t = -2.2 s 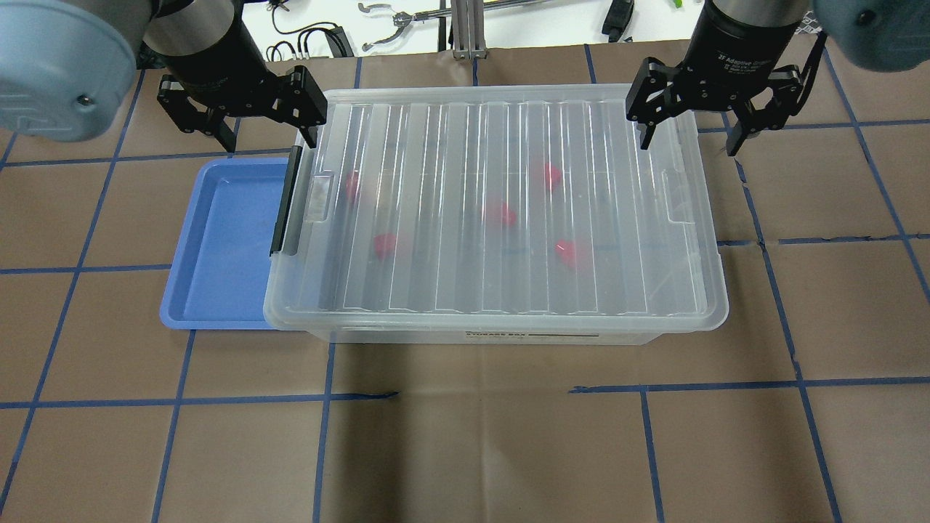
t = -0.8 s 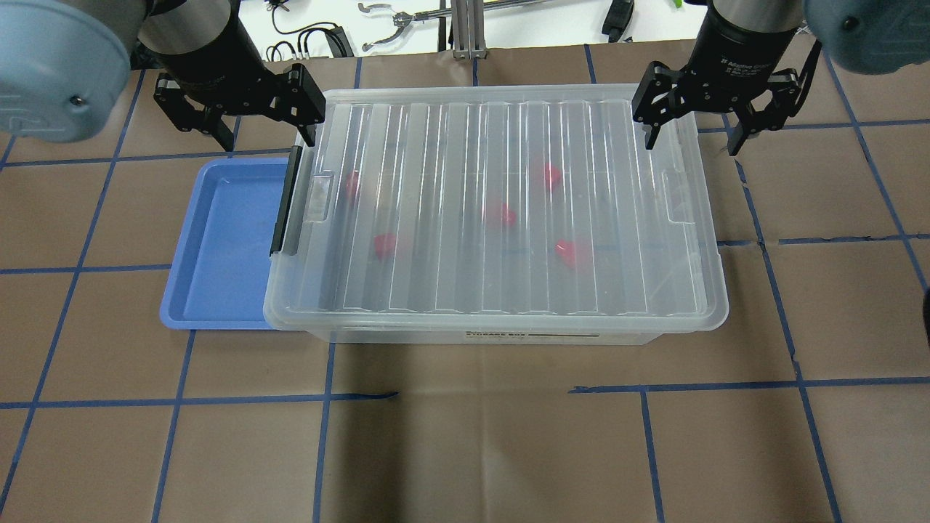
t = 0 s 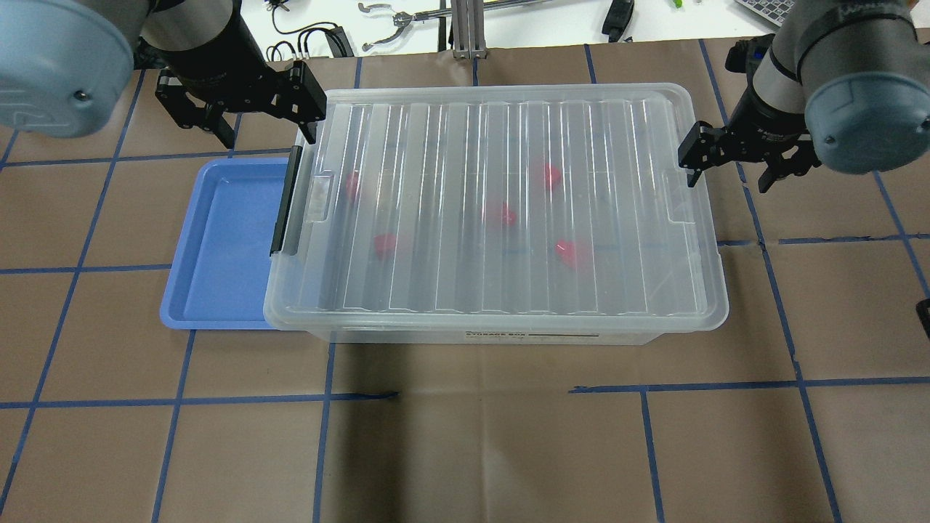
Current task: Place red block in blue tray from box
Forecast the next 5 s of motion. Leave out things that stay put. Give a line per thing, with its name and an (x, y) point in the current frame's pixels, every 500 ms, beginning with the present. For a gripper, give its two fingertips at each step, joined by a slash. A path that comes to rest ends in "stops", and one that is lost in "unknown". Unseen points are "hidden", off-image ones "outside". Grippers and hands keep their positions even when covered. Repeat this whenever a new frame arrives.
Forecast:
clear plastic box lid: (498, 205) (508, 205) (517, 205) (531, 205) (558, 205) (583, 205) (598, 206) (626, 207) (645, 208) stops
robot's left gripper: (235, 141)/(310, 137) (217, 138)/(292, 130) (213, 129)/(287, 120) (222, 132)/(294, 124) (220, 133)/(293, 126) (220, 135)/(293, 127) (226, 135)/(297, 140) (235, 130)/(291, 160) (247, 127)/(274, 177) (272, 147)/(273, 202) (325, 156)/(322, 209)
robot's right gripper: (692, 183)/(757, 188) (688, 197)/(752, 202) (697, 200)/(761, 201) (723, 199)/(787, 196) (754, 201)/(818, 196) (778, 204)/(843, 197) (799, 205)/(865, 197) (823, 207)/(891, 199) (845, 210)/(914, 203) (858, 200)/outside (843, 179)/(925, 178)

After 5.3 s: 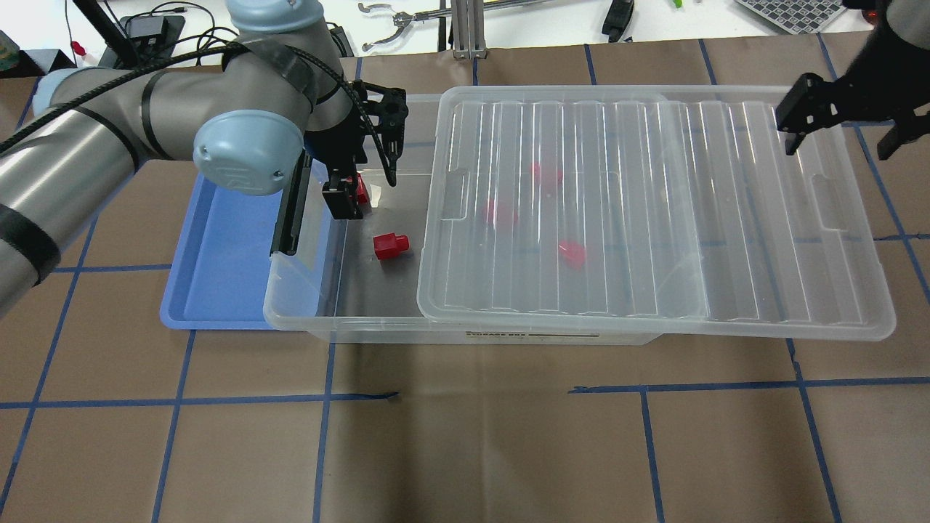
red block: (389, 245) (389, 245) (389, 245) (389, 245) (389, 245) (390, 246) (387, 240) (376, 219) (337, 180) (285, 154) (231, 170)
robot's left gripper: (360, 165)/(356, 215) (367, 190)/(364, 239) (374, 216)/(372, 263) (379, 228)/(377, 272) (380, 234)/(379, 269) (383, 235)/(382, 263) (381, 238)/(381, 255) (367, 219)/(367, 236) (334, 174)/(334, 192) (267, 143)/(265, 161) (211, 164)/(207, 181)
robot's right gripper: (790, 147)/(875, 152) (694, 112)/(779, 122) (652, 112)/(735, 124) (651, 117)/(733, 129) (651, 116)/(733, 128) (650, 119)/(733, 130) (651, 119)/(733, 130) (652, 119)/(734, 129) (652, 117)/(735, 127) (663, 121)/(745, 129) (752, 130)/(834, 133)

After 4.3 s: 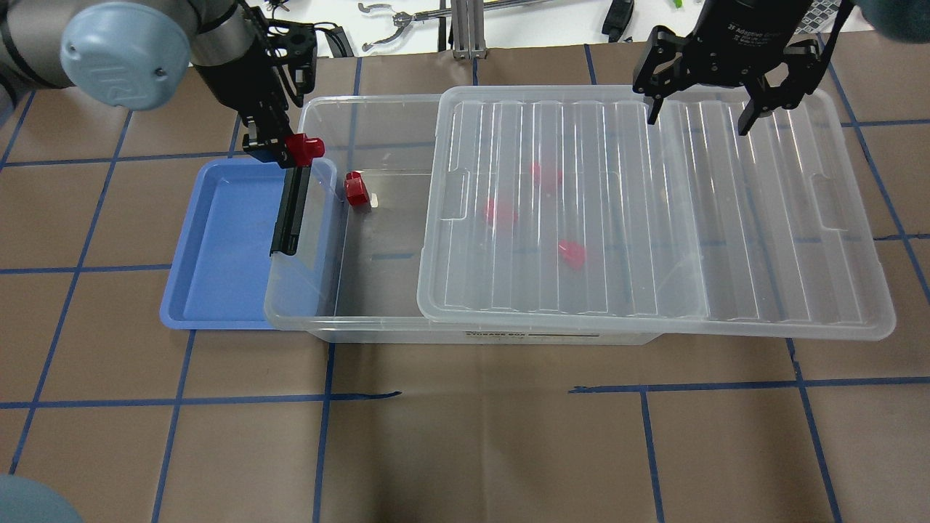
clear plastic box lid: (648, 208) (648, 208) (648, 208) (648, 208) (648, 208) (648, 208) (638, 206) (623, 204) (603, 203) (583, 202) (566, 202)
red block: (302, 148) (249, 165) (221, 198) (238, 222) (251, 240) stops
robot's left gripper: (291, 147)/(290, 165) (221, 150)/(218, 167) (214, 194)/(210, 210) (237, 225)/(233, 242) (243, 223)/(236, 252) (233, 201)/(224, 244) (197, 164)/(186, 210) (153, 129)/(143, 180) (153, 125)/(161, 175) (209, 128)/(243, 171) (241, 151)/(300, 176)
robot's right gripper: (655, 119)/(737, 129) (713, 124)/(795, 129) (838, 158)/(916, 158) (907, 202)/outside (897, 225)/outside (880, 231)/outside (860, 228)/outside (839, 227)/(908, 233) (822, 225)/(891, 229) (802, 221)/(870, 223) (785, 219)/(851, 222)

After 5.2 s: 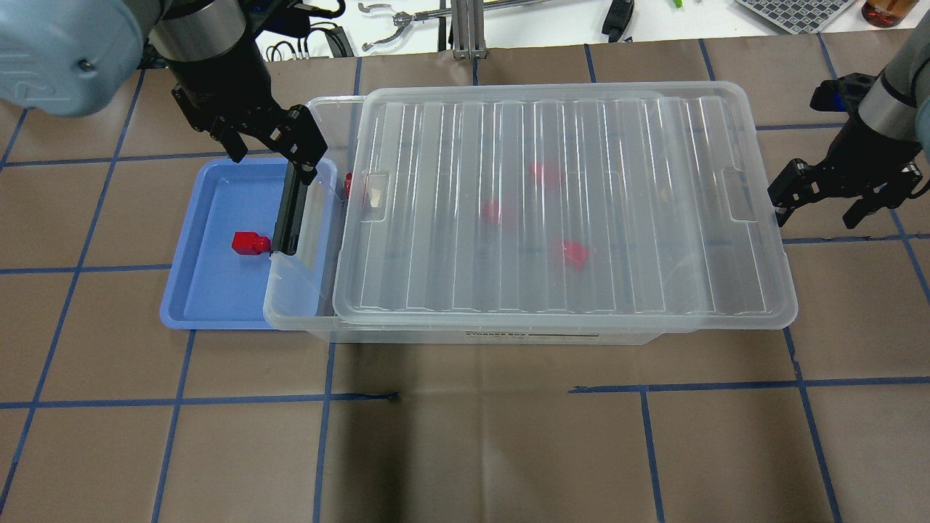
clear plastic box lid: (561, 202) (551, 203) (539, 205) (526, 205) (509, 205) (498, 205) stops
robot's left gripper: (244, 158)/(308, 178) (234, 171)/(309, 172) (230, 162)/(305, 157) stops
robot's right gripper: (779, 221)/(845, 223) (767, 225)/(833, 227) (756, 227)/(821, 229) (744, 229)/(807, 232) (721, 232)/(784, 235) (717, 231)/(780, 233) (734, 197)/(800, 198) (733, 139)/(808, 143) (653, 107)/(735, 112) (636, 106)/(717, 111) (639, 121)/(720, 124)

